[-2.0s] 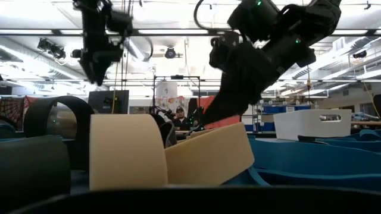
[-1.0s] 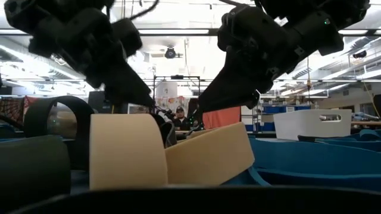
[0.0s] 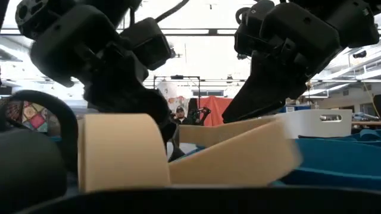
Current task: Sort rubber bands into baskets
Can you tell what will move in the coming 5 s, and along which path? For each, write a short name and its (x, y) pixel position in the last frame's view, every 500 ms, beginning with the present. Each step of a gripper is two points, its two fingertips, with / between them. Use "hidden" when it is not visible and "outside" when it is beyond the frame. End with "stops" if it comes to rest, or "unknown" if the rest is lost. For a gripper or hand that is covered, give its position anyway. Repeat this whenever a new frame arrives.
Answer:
tan rubber band: (217, 152) (215, 150) (208, 152) (189, 142) (161, 111) (135, 93) (110, 96) (91, 99) (83, 103) (81, 105) (93, 105)
tan rubber band: (123, 153) (120, 155) (118, 155) (112, 155) (105, 154) (100, 154) stops
robot's left gripper: (181, 140)/(171, 131) (185, 131)/(176, 119) (170, 148)/(158, 140) (167, 159)/(163, 159) (159, 97)/(159, 97) (136, 61)/(136, 61) (104, 76)/(105, 76) (79, 85)/(80, 86) (66, 91)/(68, 91) (64, 93)/(67, 95) (90, 88)/(91, 89)
robot's right gripper: (227, 119)/(228, 124) (229, 118)/(229, 123) (229, 118)/(229, 123) (231, 121)/(231, 125) (235, 124)/(235, 128) (235, 124)/(235, 128) (238, 125)/(237, 129) stops

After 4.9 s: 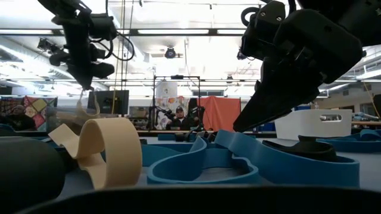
tan rubber band: (88, 105) (111, 105) (99, 103) (82, 106) (80, 108) (80, 118) (80, 120) (80, 120) hidden hidden hidden
tan rubber band: (100, 154) (100, 154) (100, 154) (100, 154) (100, 154) (100, 154) (100, 154) (100, 154) (101, 154) (83, 152) (80, 118)
robot's left gripper: (87, 89)/(89, 89) (115, 86)/(115, 85) (100, 85)/(100, 85) (67, 93)/(67, 93) (79, 92)/(81, 93) (80, 93)/(89, 95) (114, 97)/(116, 92) (101, 87)/(87, 68) (73, 121)/(34, 117) (72, 148)/(37, 153) (79, 99)/(77, 98)
robot's right gripper: (239, 127)/(238, 130) (240, 129)/(239, 132) (241, 129)/(240, 132) (241, 130)/(240, 132) (241, 129)/(240, 132) (239, 129)/(238, 131) (238, 129)/(238, 131) (237, 129)/(237, 130) (228, 127)/(229, 129) stops

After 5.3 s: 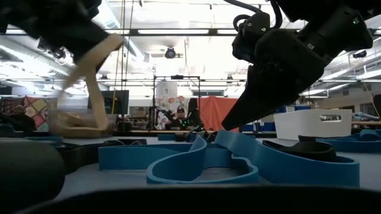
tan rubber band: (88, 86) (126, 61) (107, 87) (92, 101) (90, 114) (92, 117) (95, 118) (96, 119) (95, 118) (90, 116) (89, 117)
robot's left gripper: (120, 43)/(119, 42) (126, 45)/(127, 45) (104, 69)/(104, 69) (85, 86)/(86, 86) (75, 110)/(83, 112) (94, 98)/(103, 98) (126, 97)/(130, 95) (119, 121)/(125, 122) (100, 112)/(107, 115) (78, 102)/(87, 105) (93, 85)/(101, 86)

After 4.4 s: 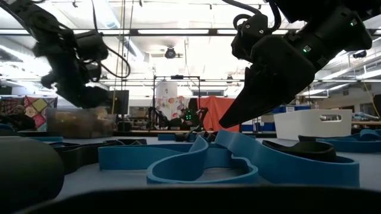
black rubber band: (312, 140) (312, 140) (312, 140) (312, 140) (312, 140) (312, 140) (312, 140) (308, 135) (299, 112) (294, 95) (307, 104)
robot's left gripper: (80, 106)/(88, 110) (88, 88)/(96, 89) (109, 74)/(116, 73) (130, 75)/(135, 73) (148, 96)/(153, 95) (160, 86)/(163, 83) (162, 85)/(163, 82) (161, 86)/(163, 83) (161, 88)/(162, 85) (159, 91)/(161, 88) (158, 94)/(159, 92)
robot's right gripper: (223, 124)/(225, 125) (220, 124)/(222, 125) (225, 132)/(227, 131) (248, 147)/(250, 146) (268, 128)/(271, 125) (299, 136)/(301, 133) (304, 138)/(306, 136) (307, 141)/(307, 141) (285, 90)/(285, 90) (290, 76)/(290, 76) (298, 97)/(299, 95)

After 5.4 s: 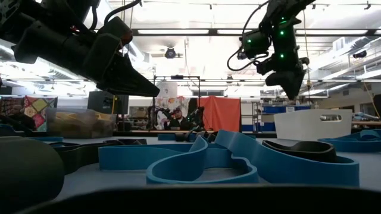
black rubber band: (211, 137) (211, 137) (211, 137) (211, 137) (210, 130) (238, 105) (284, 93) hidden hidden hidden hidden
robot's right gripper: (292, 100)/(296, 95) (256, 99)/(261, 99) (214, 101)/(221, 106) (209, 142)/(216, 144) (210, 128)/(210, 129) (250, 97)/(250, 97) (299, 89)/(299, 88) (323, 109)/(325, 107) (315, 114)/(321, 108) (249, 94)/(254, 96) (234, 128)/(238, 127)

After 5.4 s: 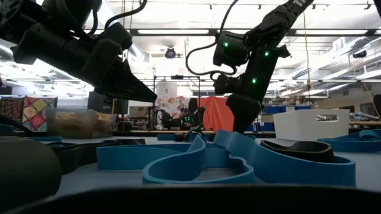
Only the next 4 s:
black rubber band: hidden (236, 117) (258, 102) (295, 98) (312, 109) hidden hidden hidden hidden
robot's left gripper: (155, 100)/(156, 98) (154, 101)/(156, 100) (152, 103)/(155, 102) (152, 104)/(158, 102) (156, 118)/(161, 115) (158, 122)/(161, 122) (167, 114)/(170, 116) (182, 137)/(184, 143) (180, 144)/(181, 145)
robot's right gripper: (235, 140)/(237, 139) (235, 127)/(235, 127) (262, 96)/(262, 96) (297, 95)/(298, 95) (314, 113)/(316, 111) (282, 106)/(293, 104) (264, 96)/(274, 96) stops

